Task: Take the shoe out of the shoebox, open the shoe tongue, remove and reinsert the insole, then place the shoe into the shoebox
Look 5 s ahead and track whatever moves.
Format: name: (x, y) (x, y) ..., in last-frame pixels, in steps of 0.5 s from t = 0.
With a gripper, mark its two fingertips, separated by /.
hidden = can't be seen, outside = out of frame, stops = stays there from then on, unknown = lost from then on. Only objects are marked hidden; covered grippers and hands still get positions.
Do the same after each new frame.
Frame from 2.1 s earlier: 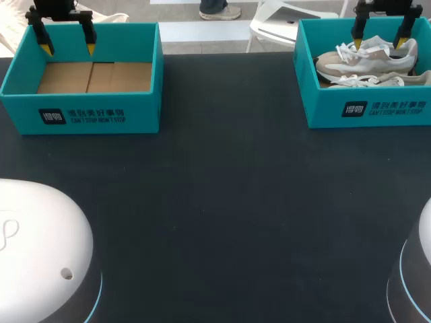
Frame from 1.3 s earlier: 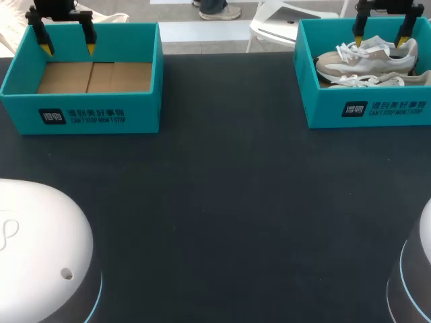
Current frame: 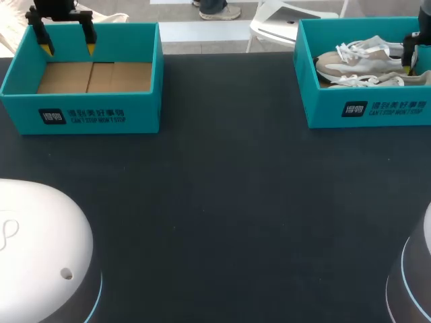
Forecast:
white and beige sneaker: (377, 93) (377, 93) (377, 93) (377, 93) (377, 93) (380, 83) (391, 57) (395, 33) (395, 28) (384, 31) (373, 34)
robot's right gripper: (408, 75)/outside (415, 79)/outside (423, 85)/outside (423, 89)/outside (421, 94)/outside (427, 92)/outside outside outside outside outside outside

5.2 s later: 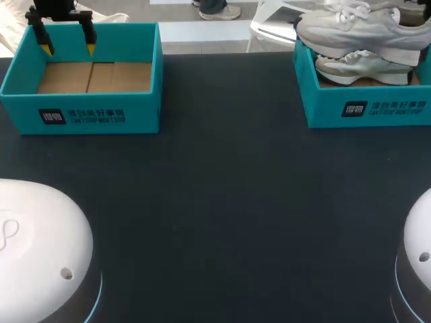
white and beige sneaker: (368, 35) (324, 66) (310, 83) (308, 88) (265, 121) (224, 166) (210, 183) (209, 190) (218, 201) (220, 206) (222, 209)
robot's right gripper: outside (389, 64)/(394, 63) (377, 93)/(382, 92) (377, 91)/(382, 91) (340, 122)/(344, 121) (294, 171)/(299, 170) (284, 185)/(288, 184) (279, 184)/(283, 182) (281, 196)/(285, 195) (283, 205)/(287, 204) (267, 206)/(295, 198)

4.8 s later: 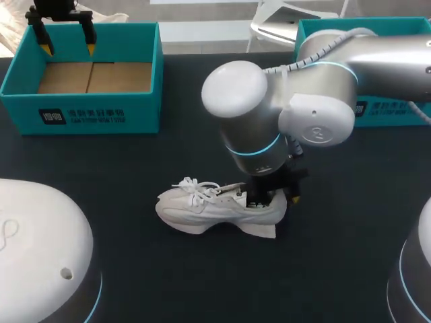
robot's right gripper: (274, 208)/(291, 203) (256, 198)/(292, 183) (263, 196)/(289, 170) (267, 204)/(283, 174) (301, 192)/(299, 159) (315, 201)/(312, 166) (326, 207)/(322, 171) (336, 213)/(332, 179) (331, 218)/(330, 186) stops

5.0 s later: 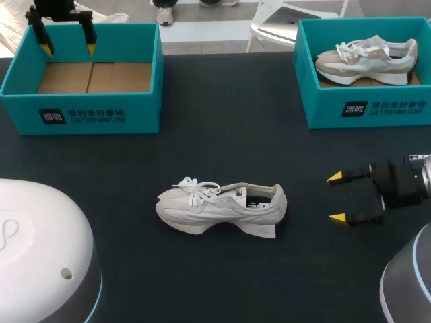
white and beige sneaker: (222, 209) (222, 209) (222, 209) (222, 209) (224, 207) (229, 204) stops
robot's left gripper: (55, 56)/(90, 56) (55, 56)/(90, 56) (55, 56)/(90, 56) (55, 56)/(90, 56) (55, 56)/(90, 56) (55, 56)/(90, 56) (55, 56)/(90, 56) (78, 72)/(114, 68) (130, 108)/(168, 104) (146, 117)/(185, 114) (152, 127)/(191, 122)
robot's right gripper: (330, 219)/(329, 188) (310, 224)/(312, 193) (286, 226)/(290, 195) (268, 230)/(272, 199) (258, 234)/(261, 204) (266, 225)/(266, 197) (269, 221)/(268, 195) stops

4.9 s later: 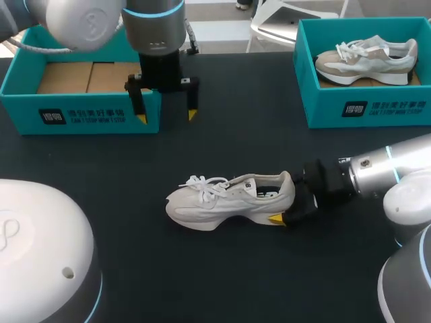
robot's left gripper: (147, 121)/(186, 117) (180, 147)/(219, 141) (206, 169)/(243, 164) (223, 185)/(260, 183) (220, 191)/(254, 192) (210, 189)/(242, 193) (212, 183)/(220, 183) (198, 174)/(200, 174) (180, 194)/(181, 194) (162, 200)/(183, 200) (168, 171)/(206, 179)

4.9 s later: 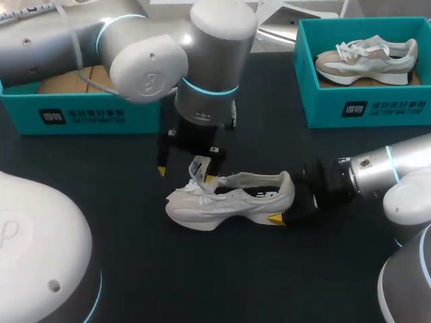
robot's left gripper: (166, 176)/(203, 182) (182, 150)/(218, 167) (200, 127)/(224, 155) (215, 137)/(217, 145) (227, 152)/(227, 153) (252, 174)/(252, 174) (255, 180)/(255, 180) (255, 188)/(255, 188) (256, 200)/(256, 201) (251, 203)/(250, 209) (252, 202)/(252, 216)

